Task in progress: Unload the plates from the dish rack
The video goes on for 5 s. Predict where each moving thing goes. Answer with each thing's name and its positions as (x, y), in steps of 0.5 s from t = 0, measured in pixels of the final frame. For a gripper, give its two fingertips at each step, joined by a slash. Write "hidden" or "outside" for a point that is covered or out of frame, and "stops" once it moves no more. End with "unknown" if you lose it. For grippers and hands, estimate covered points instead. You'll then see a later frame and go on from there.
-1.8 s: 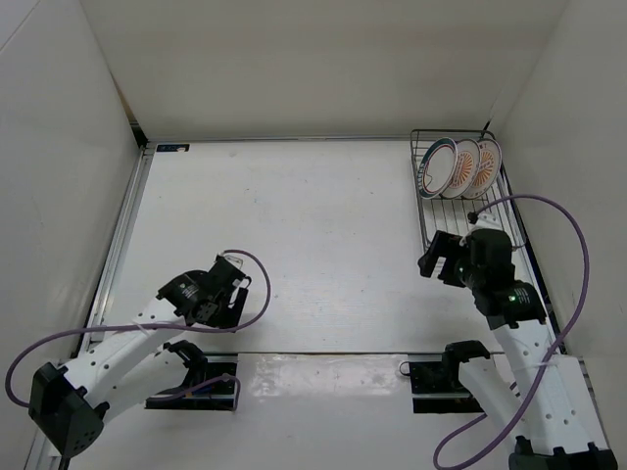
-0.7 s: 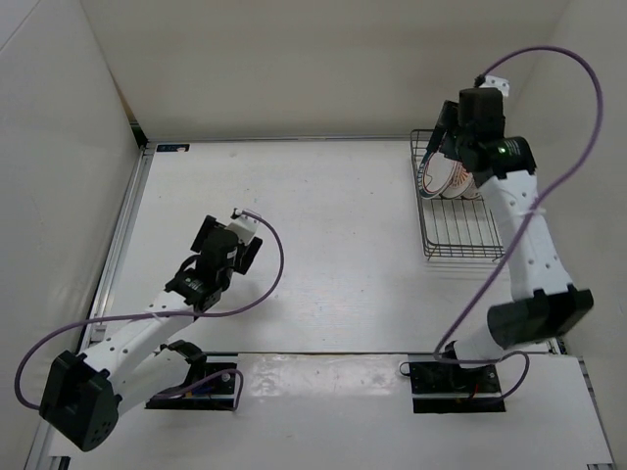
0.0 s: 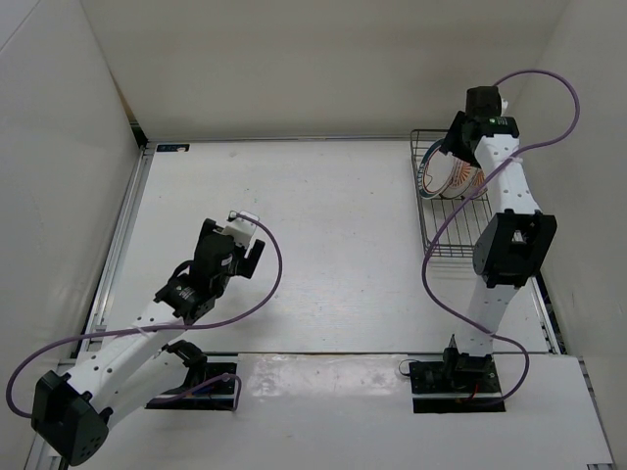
green-rimmed plate: (437, 168) (437, 168) (439, 166) (454, 151) (374, 217) (318, 262) (303, 270) stops
robot's left gripper: (217, 237)/(249, 250) (218, 238)/(249, 252) (217, 237)/(249, 251) (217, 238)/(249, 251) (218, 239)/(250, 252) (220, 241)/(252, 253) (221, 243)/(253, 255) (226, 247)/(257, 260) stops
robot's right gripper: (449, 154)/(471, 163) (447, 171)/(458, 176) (449, 172)/(450, 172) (465, 157)/(465, 157) (383, 188)/(383, 188) (339, 265)/(341, 265) (338, 263)/(349, 267) (352, 248)/(352, 248) (455, 154)/(468, 161) (473, 166)/(494, 176) (476, 178)/(490, 183)

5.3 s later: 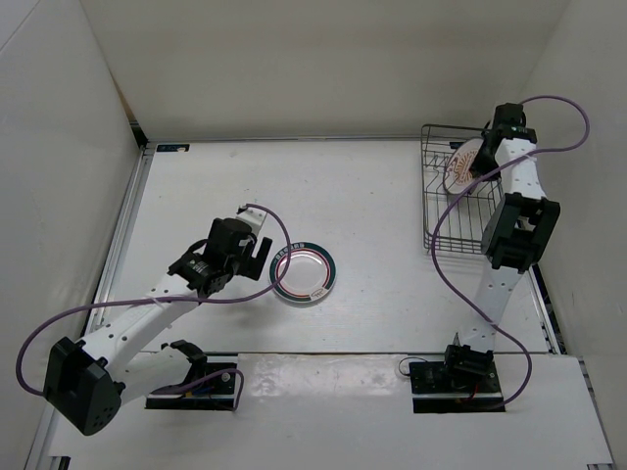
orange sunburst plate: (465, 166) (465, 166) (465, 166) (465, 166) (468, 164) (469, 147) (429, 203) (387, 279) stops
robot's left gripper: (225, 248)/(256, 260) (224, 247)/(255, 260) (224, 247)/(255, 259) (223, 246)/(255, 259) (223, 246)/(254, 259) (223, 246)/(254, 259) (226, 249)/(257, 262) (237, 254)/(267, 267) (241, 257)/(270, 270) stops
robot's right gripper: (476, 176)/(483, 179) (477, 167)/(499, 177) (481, 153)/(501, 163) (475, 169)/(484, 173) (478, 171)/(478, 171) (490, 148)/(490, 148) (410, 238)/(410, 238) (401, 296)/(401, 296) (397, 300)/(400, 304) (401, 303)/(407, 316) (473, 252)/(495, 276)

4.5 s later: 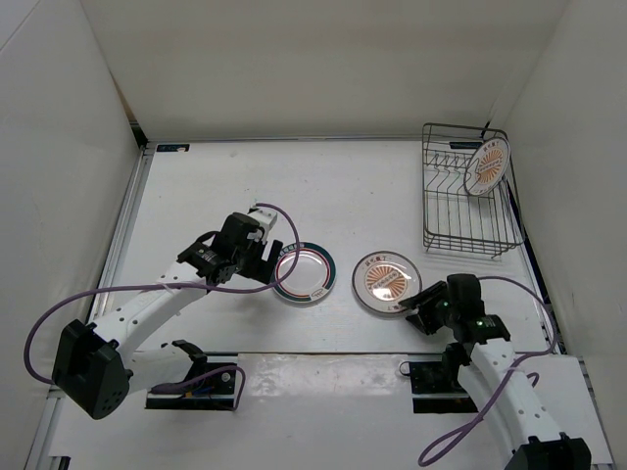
orange sunburst plate: (487, 166) (487, 166) hidden hidden hidden (487, 166) (483, 156) (478, 144) (457, 160) (396, 255) (385, 279)
robot's right gripper: (401, 303)/(407, 316) (474, 252)/(495, 276) (493, 167)/(518, 185) (513, 139)/(536, 148) (496, 169)/(515, 175) (492, 187)/(496, 188) (496, 184)/(496, 184) (502, 172)/(502, 172) (458, 201)/(458, 201) (399, 287)/(399, 287) (390, 302)/(392, 305)

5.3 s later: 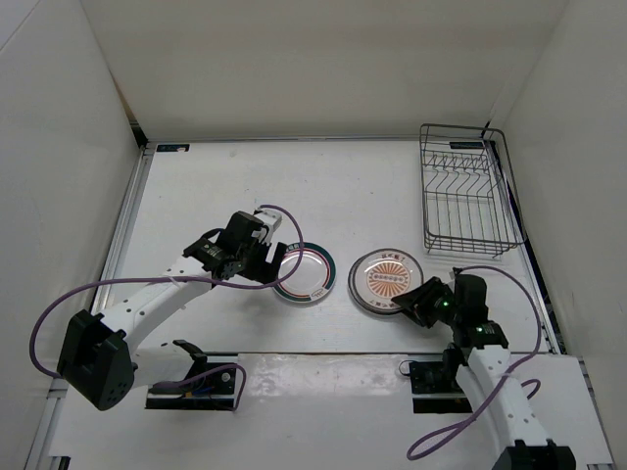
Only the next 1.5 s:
robot's left gripper: (247, 263)/(276, 276) (247, 264)/(276, 276) (240, 258)/(269, 271) (230, 243)/(262, 255)
robot's right gripper: (393, 298)/(397, 304) (405, 272)/(415, 281) (419, 292)/(426, 297) (400, 296)/(424, 308)

